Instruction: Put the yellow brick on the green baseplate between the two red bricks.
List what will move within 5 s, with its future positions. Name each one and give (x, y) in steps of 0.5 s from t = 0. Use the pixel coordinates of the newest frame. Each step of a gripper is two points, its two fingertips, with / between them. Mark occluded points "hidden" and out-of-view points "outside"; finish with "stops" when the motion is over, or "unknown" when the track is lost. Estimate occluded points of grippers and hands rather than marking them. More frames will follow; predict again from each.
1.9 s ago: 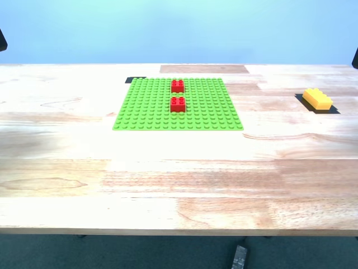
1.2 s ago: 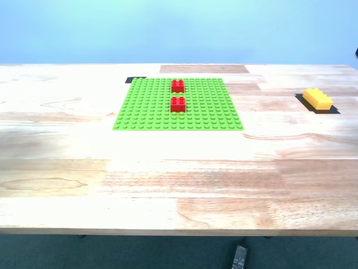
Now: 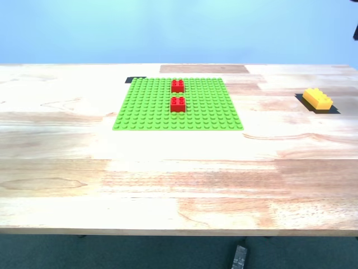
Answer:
yellow brick: (318, 99) (318, 99) (317, 99) (317, 99) (317, 99) (317, 99) (298, 73) (274, 40) (230, 33) (189, 53) (181, 81)
right gripper: outside outside outside (307, 91)/(324, 92) (309, 94)/(328, 95) (308, 100)/(327, 98) (290, 76)/(305, 71) (267, 44)/(278, 38) (226, 39)/(232, 32) (187, 59)/(190, 51) (181, 88)/(181, 79)

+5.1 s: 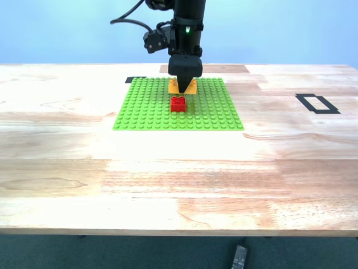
yellow brick: (182, 86) (181, 93) (176, 91) (178, 93) stops
right gripper: (182, 93)/(182, 84) (180, 99)/(181, 90) (175, 98)/(176, 89) (177, 98)/(178, 89) (176, 94)/(177, 86) (174, 85)/(175, 79) (177, 81)/(178, 79) (178, 85)/(178, 83) (178, 89)/(178, 86) (175, 89)/(176, 87) (172, 90)/(173, 87)

